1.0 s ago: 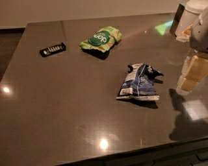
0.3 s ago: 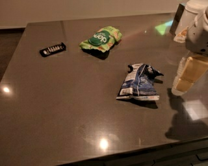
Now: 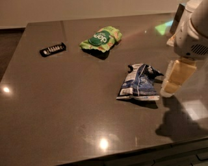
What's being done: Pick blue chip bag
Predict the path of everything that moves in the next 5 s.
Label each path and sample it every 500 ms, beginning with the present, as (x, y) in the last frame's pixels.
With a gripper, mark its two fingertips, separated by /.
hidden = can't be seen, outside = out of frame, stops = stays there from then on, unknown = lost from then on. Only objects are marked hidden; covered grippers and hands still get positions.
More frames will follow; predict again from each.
blue chip bag: (139, 83) (139, 83) (139, 83) (139, 83) (139, 83) (139, 83) (139, 83) (139, 83) (137, 83) (134, 75) (132, 66)
robot gripper: (165, 95)/(169, 43) (149, 98)/(160, 50) (136, 99)/(153, 56) (127, 96)/(149, 62) (122, 93)/(147, 65) (119, 92)/(146, 67) (119, 90)/(145, 70) (122, 88)/(141, 73) (127, 83)/(134, 77) (129, 74)/(133, 70) (128, 64)/(132, 61)

